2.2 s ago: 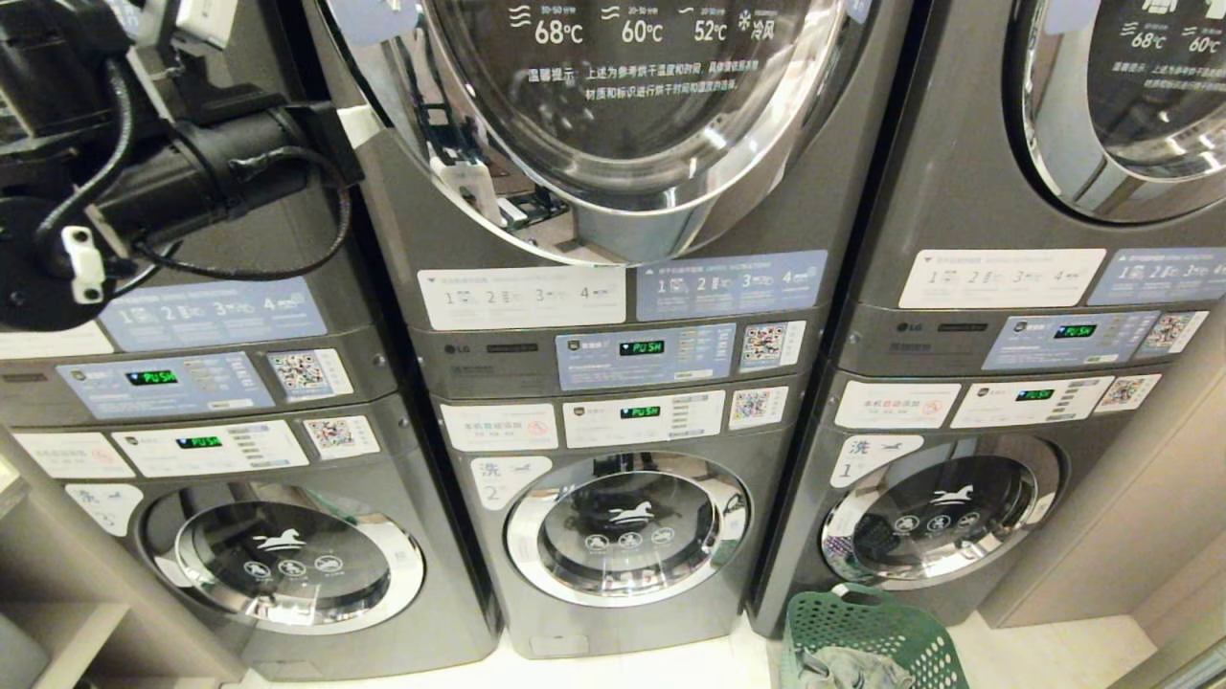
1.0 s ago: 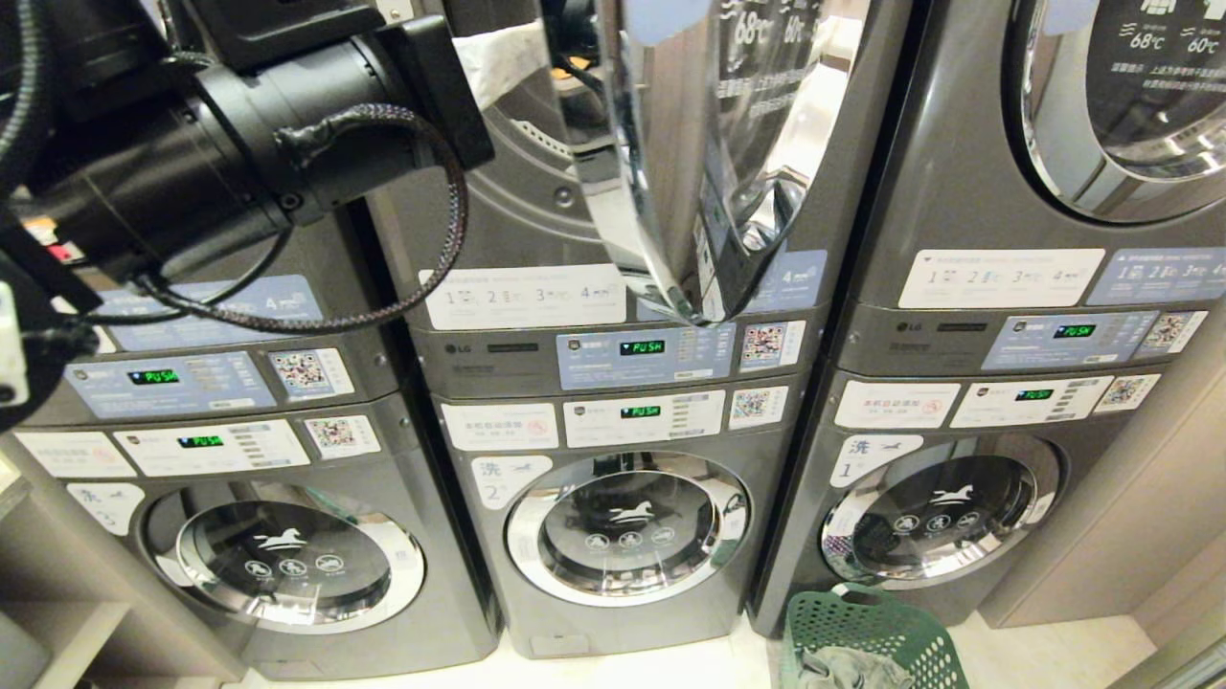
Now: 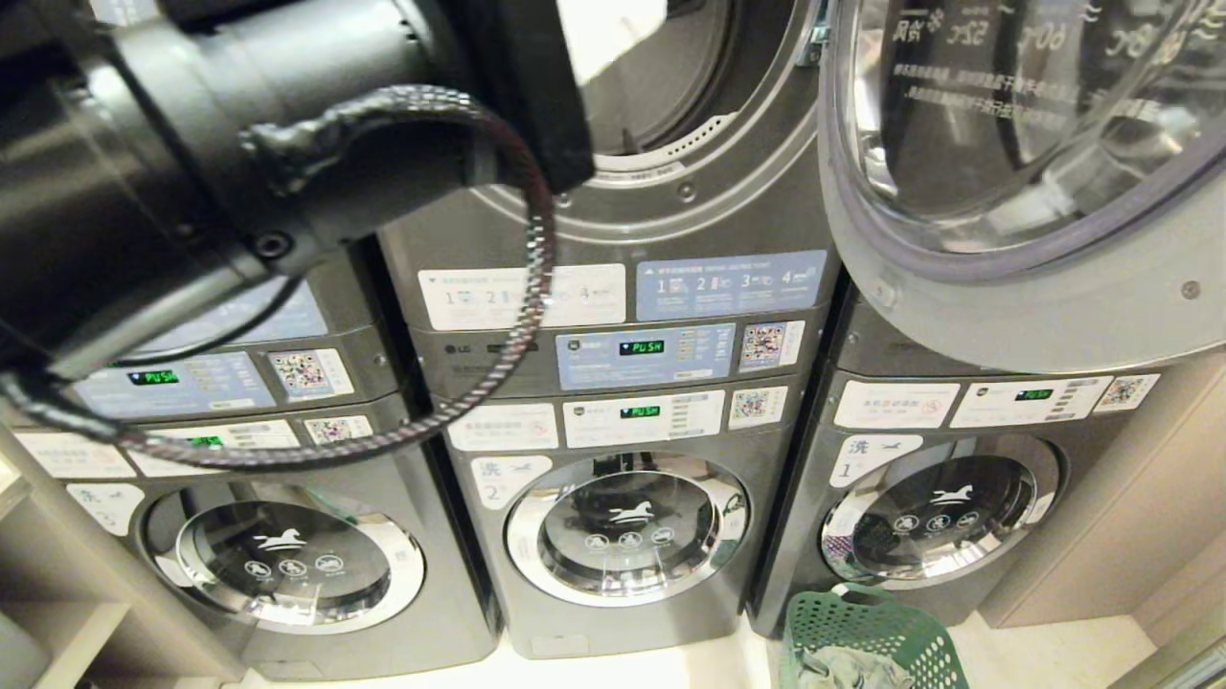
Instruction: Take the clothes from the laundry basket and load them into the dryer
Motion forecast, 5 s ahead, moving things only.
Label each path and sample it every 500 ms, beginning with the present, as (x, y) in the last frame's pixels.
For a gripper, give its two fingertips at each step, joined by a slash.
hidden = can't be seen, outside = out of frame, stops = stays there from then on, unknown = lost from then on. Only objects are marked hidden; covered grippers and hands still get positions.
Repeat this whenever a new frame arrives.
round dryer door: (1044, 80) (1077, 77) (1090, 70) (1094, 64) (1096, 59) (1094, 55) (1090, 52) stops
robot's left gripper: outside (15, 139)/(16, 139) outside outside outside outside outside outside outside outside outside
robot's right gripper: outside outside outside (1212, 190)/outside (1154, 112)/outside (1130, 133)/outside (1154, 146)/outside (1090, 379)/(1217, 338) (1101, 683)/(1219, 629) outside outside

